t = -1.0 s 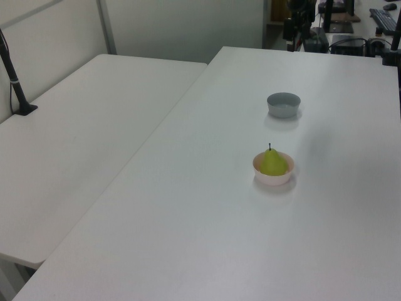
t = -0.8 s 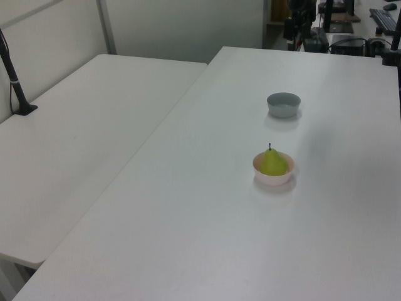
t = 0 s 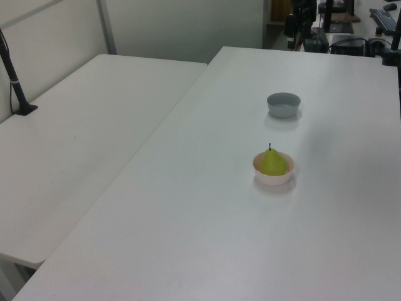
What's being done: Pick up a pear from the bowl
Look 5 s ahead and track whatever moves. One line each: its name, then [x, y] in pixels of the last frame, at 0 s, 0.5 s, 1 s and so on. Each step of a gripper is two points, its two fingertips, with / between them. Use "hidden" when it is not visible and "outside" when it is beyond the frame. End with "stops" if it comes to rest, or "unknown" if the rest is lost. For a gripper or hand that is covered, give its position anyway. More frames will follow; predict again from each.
green pear: [273, 165] [273, 165] [273, 165] [273, 165] [273, 165] [273, 165] [273, 165] [273, 165] [272, 158] [270, 138] [275, 112]
gripper: [305, 39]/[291, 49] [304, 39]/[293, 49] [294, 47]/[285, 58] [279, 71]/[277, 86] [274, 106]/[277, 123] [269, 136]/[275, 154] [269, 151]/[278, 169] [272, 158]/[279, 173] [272, 158]/[279, 171] [270, 128]/[277, 141] [275, 106]/[280, 117]

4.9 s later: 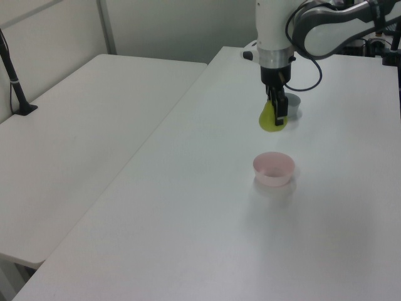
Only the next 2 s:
green pear: [273, 117] [281, 94] [272, 111] [268, 128] [269, 133]
gripper: [273, 111]/[279, 123] [282, 89]/[285, 99] [273, 107]/[276, 117] [269, 123]/[272, 134] [268, 121]/[271, 135]

